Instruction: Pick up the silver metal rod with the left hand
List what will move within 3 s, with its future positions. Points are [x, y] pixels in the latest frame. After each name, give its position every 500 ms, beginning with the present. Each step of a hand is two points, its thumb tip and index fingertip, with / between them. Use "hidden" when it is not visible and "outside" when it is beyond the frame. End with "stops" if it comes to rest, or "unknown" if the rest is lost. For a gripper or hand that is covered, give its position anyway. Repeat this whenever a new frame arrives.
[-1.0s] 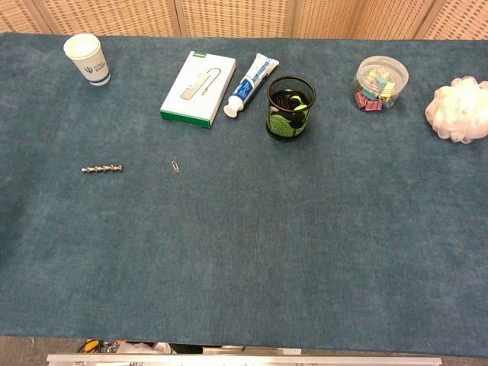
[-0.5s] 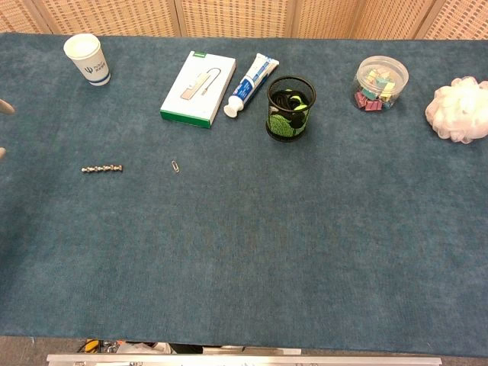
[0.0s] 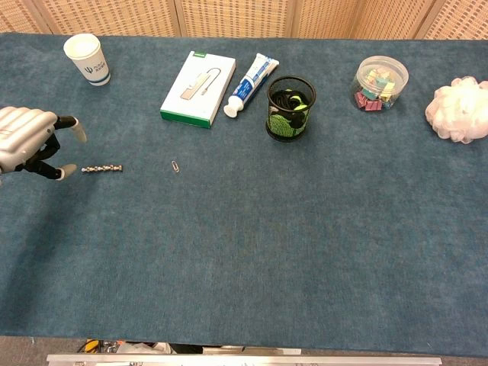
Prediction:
five-fingered robot hand: [74, 168]/[84, 140] [96, 175]/[100, 156] [96, 175]/[97, 160] [96, 175]/[95, 162] [96, 174]/[95, 164] stops

